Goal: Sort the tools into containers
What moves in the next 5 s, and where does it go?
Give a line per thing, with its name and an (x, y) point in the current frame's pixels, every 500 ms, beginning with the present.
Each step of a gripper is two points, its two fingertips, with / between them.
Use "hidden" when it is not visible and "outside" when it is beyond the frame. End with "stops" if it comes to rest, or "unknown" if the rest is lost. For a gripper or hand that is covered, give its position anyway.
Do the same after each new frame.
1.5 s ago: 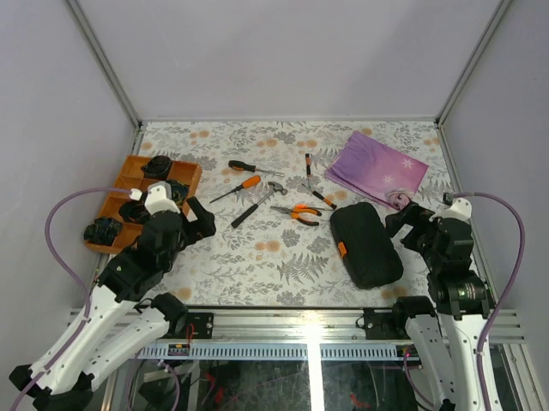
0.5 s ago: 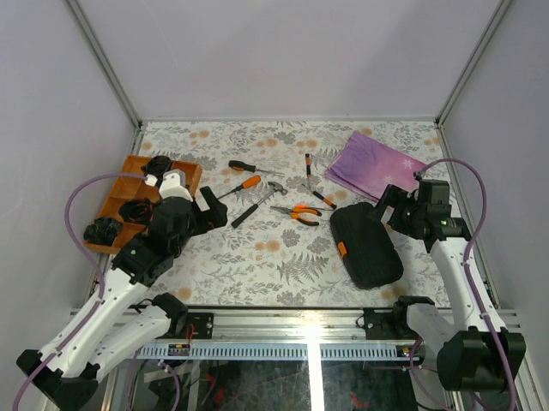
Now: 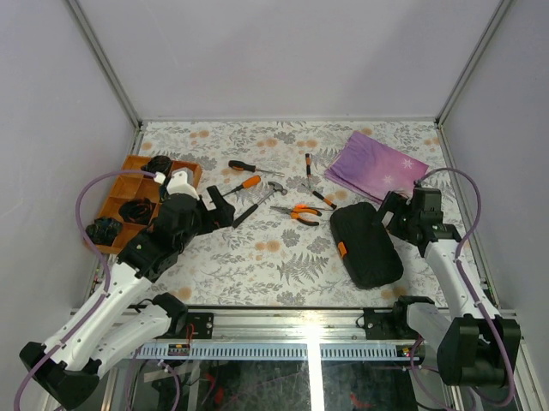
black tool case: (366, 245) (359, 247) (351, 250) (334, 250) (315, 251) (300, 245) (296, 244) (296, 244) (296, 244) (300, 242) (301, 239)
orange-handled pliers: (298, 214) (297, 213) (296, 213) (289, 209) (280, 204) (267, 200) stops
robot's left gripper: (203, 214)/(232, 207) (204, 218)/(232, 210) (212, 220)/(239, 210) (222, 231)/(248, 220) (235, 242)/(257, 233) (238, 246)/(259, 237) (237, 245)/(259, 234) (236, 241)/(257, 232) (239, 248)/(259, 240) (246, 247)/(265, 239) (255, 246)/(270, 235)
robot's right gripper: (372, 220)/(397, 232) (363, 226)/(387, 237) (353, 234)/(375, 243) (337, 246)/(357, 253) (317, 244)/(337, 247) (300, 234)/(317, 233) (300, 230)/(321, 227) (298, 234)/(317, 232) (302, 232)/(316, 233) (311, 230)/(321, 232) (313, 228)/(321, 232)

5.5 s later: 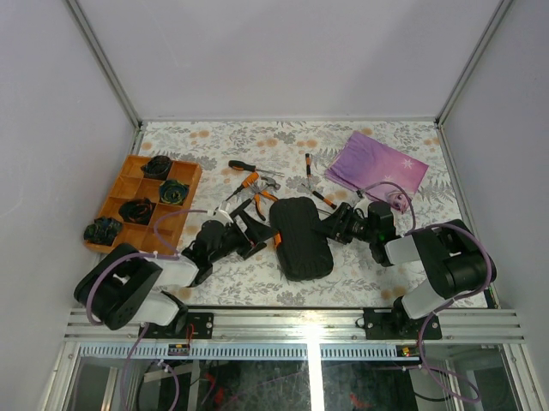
robot's left gripper: (267, 242)/(277, 229) (277, 247)/(285, 235) (276, 243)/(285, 234) (274, 241)/(284, 234) (267, 244)/(281, 236) (271, 247)/(286, 238) (272, 249)/(286, 240) (274, 249)/(287, 241) (273, 248)/(287, 240) (269, 250)/(285, 240) (269, 250)/(283, 238)

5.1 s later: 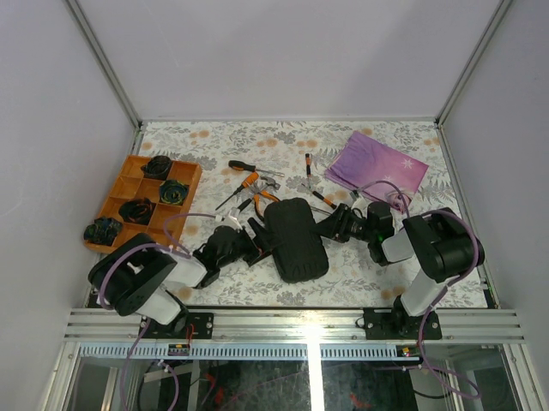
robot's left gripper: (271, 249)/(283, 237) (274, 245)/(282, 236) (272, 241)/(282, 232) (271, 238)/(283, 229) (271, 238)/(283, 229) (271, 237)/(284, 229) (271, 236)/(283, 227) (269, 236)/(282, 227) stops

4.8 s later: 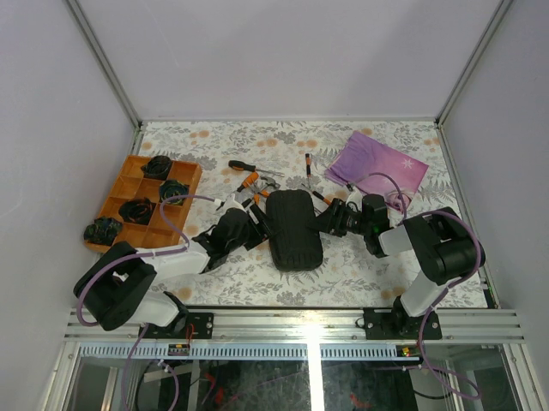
robot's left gripper: (265, 235)/(279, 226) (264, 235)/(278, 226) (262, 235)/(276, 227) (259, 237)/(272, 229) (257, 239)/(268, 231) (259, 240)/(266, 234) (254, 243)/(259, 239) (249, 250)/(252, 247) (247, 250)/(254, 245) (250, 245)/(260, 239) (253, 239)/(263, 233)
robot's right gripper: (307, 225)/(315, 227) (307, 225)/(314, 227) (307, 225)/(314, 227) (307, 224)/(313, 226) (305, 225)/(311, 226) (305, 225)/(311, 227) (306, 225)/(312, 226) (306, 224)/(312, 226) (313, 218)/(328, 219) (301, 227)/(324, 219) (291, 230)/(316, 218)

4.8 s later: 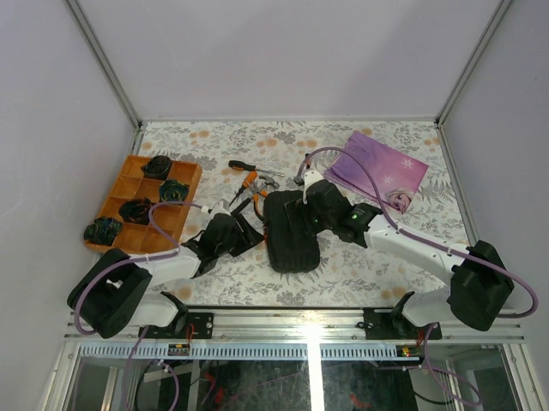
black tool case: (291, 231) (293, 233) (295, 235) (296, 234) (297, 234) (297, 232) (300, 229) stops
robot's left gripper: (251, 242)/(262, 236) (256, 235)/(264, 230) (257, 239)/(264, 235) (254, 245)/(262, 241) (262, 243)/(265, 241) (263, 242)/(264, 242) (266, 241)/(267, 241) stops
robot's right gripper: (290, 228)/(314, 217) (293, 230)/(317, 218) (280, 236)/(305, 220) (279, 238)/(303, 221) (278, 244)/(300, 227) (278, 248)/(301, 231) (284, 244)/(308, 228) (296, 229)/(322, 214) (339, 218)/(368, 209) (307, 228)/(323, 219) (279, 254)/(302, 234)

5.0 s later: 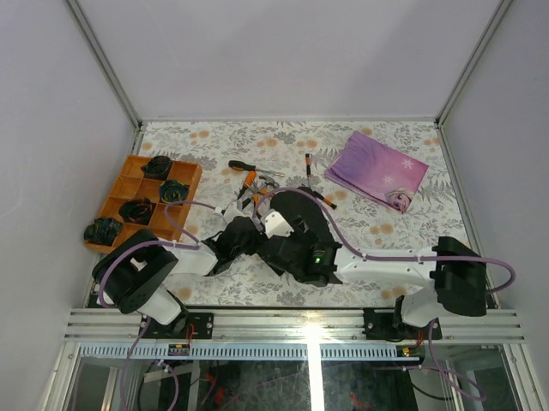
black tool case: (303, 229) (303, 228) (305, 227) (307, 224) (313, 220) (320, 222) (324, 225) (324, 225) (325, 230) (325, 236) (323, 238)
robot's left gripper: (268, 240)/(269, 239) (268, 240)/(269, 239) (268, 240)/(269, 239) (268, 240)/(269, 239) (269, 240)/(270, 239) (268, 240)/(269, 240) (270, 238)/(270, 238) (270, 239)/(271, 238) (268, 241)/(269, 240) (255, 253)/(260, 251) (242, 257)/(252, 253)
robot's right gripper: (279, 254)/(302, 234) (282, 248)/(304, 230) (291, 245)/(313, 228) (309, 224)/(337, 210) (346, 200)/(378, 197) (385, 211)/(415, 215) (345, 208)/(372, 205) (316, 232)/(337, 224) (319, 238)/(336, 233) (323, 245)/(340, 243) (334, 238)/(362, 237)

